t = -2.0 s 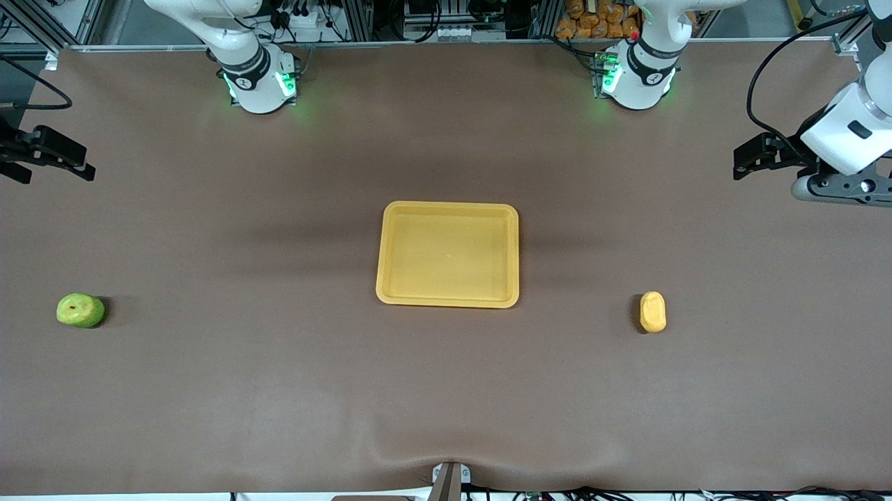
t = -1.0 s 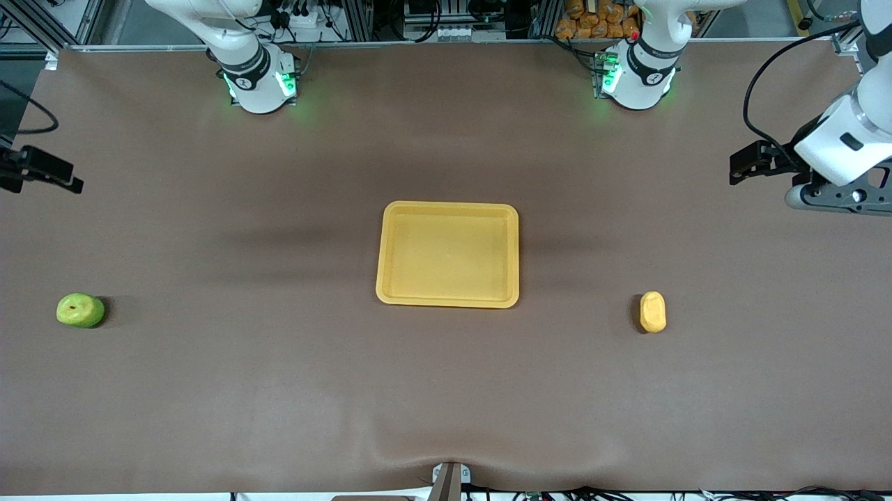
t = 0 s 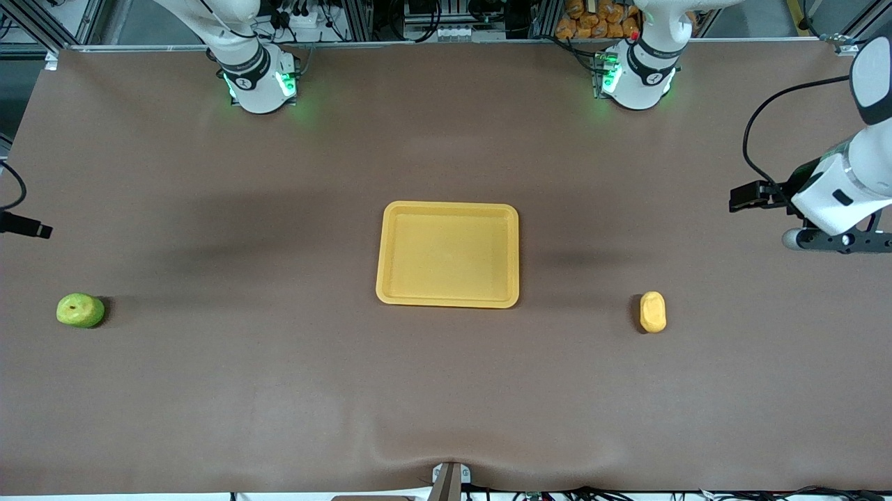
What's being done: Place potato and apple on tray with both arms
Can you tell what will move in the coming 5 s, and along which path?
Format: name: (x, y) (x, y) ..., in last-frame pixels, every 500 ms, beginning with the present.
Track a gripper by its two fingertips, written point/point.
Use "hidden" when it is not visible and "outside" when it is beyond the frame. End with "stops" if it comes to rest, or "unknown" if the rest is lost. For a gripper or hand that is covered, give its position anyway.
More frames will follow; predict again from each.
green apple: (81, 310) (81, 310) (81, 310) (81, 310) (81, 310) (81, 309) (81, 308) (85, 305) (88, 301) (96, 298) (115, 291)
yellow potato: (652, 312) (652, 312) (652, 312) (652, 312) (652, 312) (652, 312) (654, 312) (665, 312) (676, 313) (677, 300) (626, 286)
robot's left gripper: (736, 211)/(791, 213) (718, 248)/(769, 250) (689, 271)/(734, 274) (671, 287)/(713, 290) (657, 303)/(696, 306) (648, 307)/(686, 311) (640, 311)/(677, 313) (644, 313)/(665, 315) (662, 314)/(685, 315) (671, 297)/(695, 295) (595, 275)/(618, 271)
robot's right gripper: (1, 223)/(48, 233) (43, 239)/(83, 249) (54, 262)/(92, 272) (40, 288)/(79, 296) (50, 307)/(89, 313) (54, 310)/(93, 315) (75, 301)/(108, 305) (71, 302)/(104, 307) (75, 300)/(107, 305) (87, 295)/(116, 302) (108, 284)/(137, 289)

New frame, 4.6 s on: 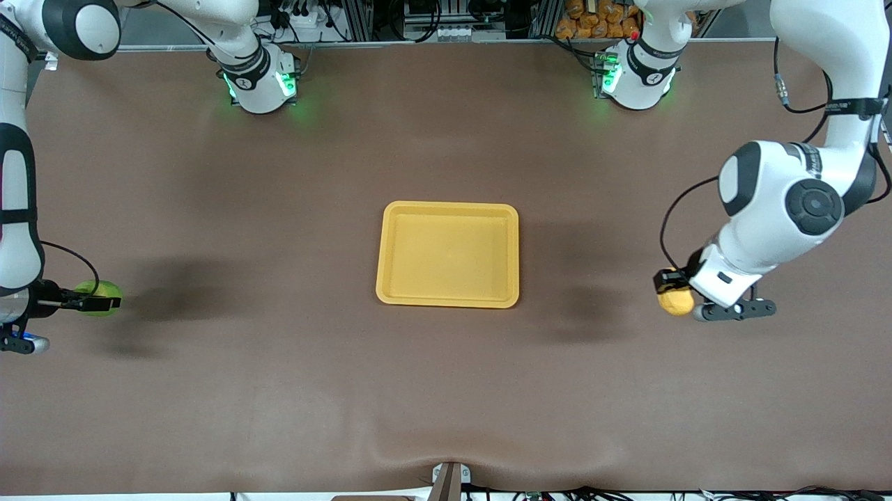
green apple: (98, 298) (119, 289) (141, 281) (163, 273) (202, 270) (242, 269) (287, 269) (332, 262) (356, 259) (378, 255) (400, 252)
yellow potato: (676, 296) (613, 283) (550, 269) (489, 256) (494, 255) (498, 255) (500, 256) hidden hidden hidden (500, 256)
robot's left gripper: (662, 293)/(685, 291) (574, 268)/(598, 264) (496, 252)/(519, 248) (474, 256)/(495, 254) (484, 255)/(504, 253) (483, 253)/(511, 251) (479, 254)/(516, 251) (498, 269)/(539, 261) (561, 296)/(605, 283) (613, 287)/(661, 278) (655, 268)/(708, 261)
robot's right gripper: (88, 295)/(118, 301) (108, 283)/(137, 289) (122, 276)/(149, 287) (153, 269)/(181, 283) (198, 263)/(226, 279) (233, 261)/(261, 280) (279, 260)/(305, 282) (321, 254)/(346, 278) (362, 250)/(385, 274) (386, 248)/(407, 272) (391, 244)/(410, 269)

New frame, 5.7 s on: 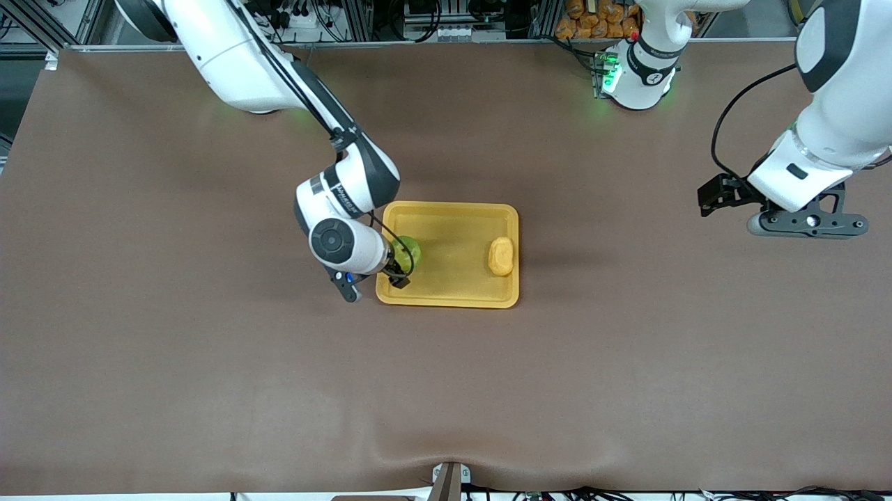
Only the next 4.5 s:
robot's left gripper: (709, 216)/(765, 218) (734, 188)/(792, 191) (741, 174)/(799, 177) (746, 168)/(805, 171) (750, 166)/(811, 169) (749, 173)/(810, 178) stops
robot's right gripper: (381, 244)/(402, 274) (334, 278)/(353, 314) (271, 294)/(290, 332) (199, 290)/(229, 319) (126, 249)/(172, 264) (80, 222)/(132, 225) (67, 187)/(120, 190) stops

